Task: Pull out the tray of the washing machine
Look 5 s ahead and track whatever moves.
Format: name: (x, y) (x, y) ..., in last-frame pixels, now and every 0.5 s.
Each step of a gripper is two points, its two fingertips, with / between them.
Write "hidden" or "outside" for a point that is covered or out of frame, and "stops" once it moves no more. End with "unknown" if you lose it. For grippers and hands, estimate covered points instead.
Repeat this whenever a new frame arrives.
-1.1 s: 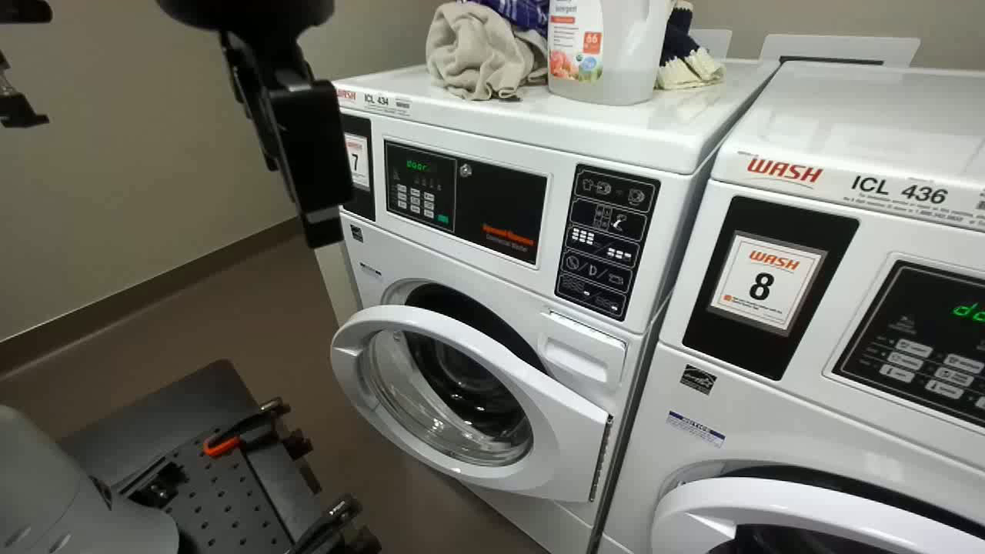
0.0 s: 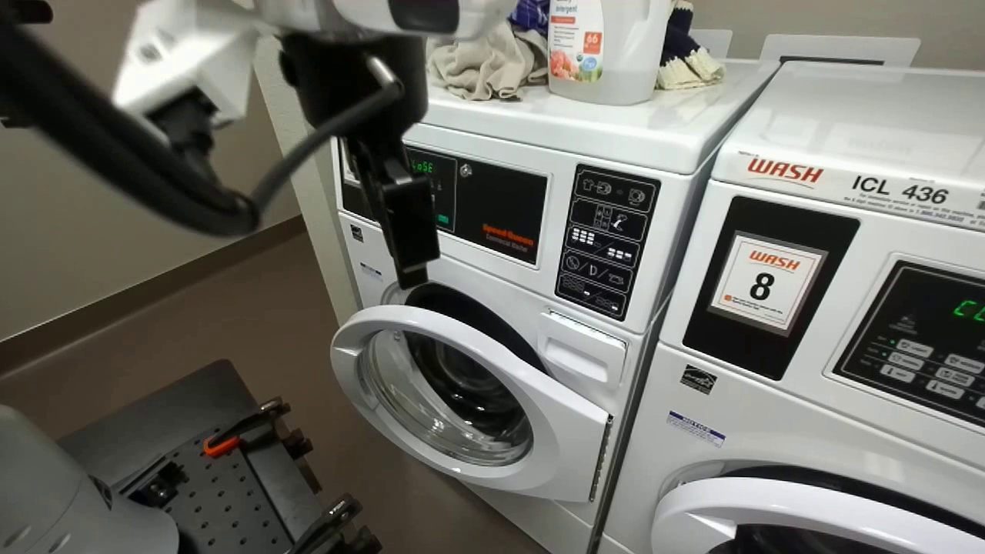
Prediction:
gripper: (414, 282)/(382, 219) (499, 347)/(481, 283) (542, 372)/(533, 309) (575, 374)/(569, 314) (588, 391)/(583, 332) (599, 385)/(594, 327) (596, 394)/(595, 334) (596, 391)/(597, 331) (593, 395)/(596, 336) stops

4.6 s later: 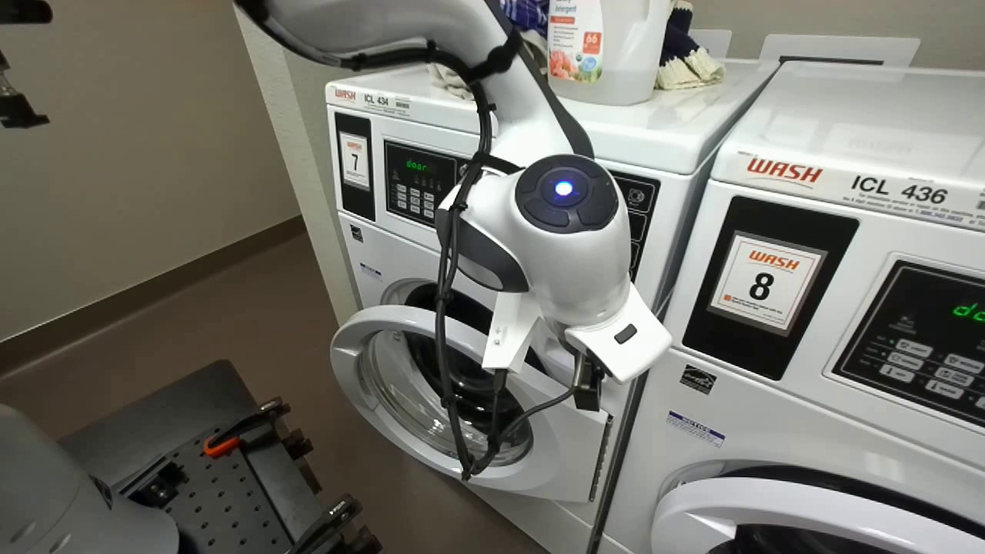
white detergent tray: (582, 349) (582, 349) (582, 349) (581, 350) (575, 356) (565, 368) stops
gripper: (592, 396)/(596, 336) (593, 398)/(596, 339) (593, 400)/(596, 340) (592, 400)/(596, 340) (581, 419)/(588, 358) (563, 454)/(572, 389) (562, 457)/(572, 392) (561, 458)/(571, 395) (560, 456)/(571, 394) (568, 433)/(578, 370) (576, 378)/(578, 317)

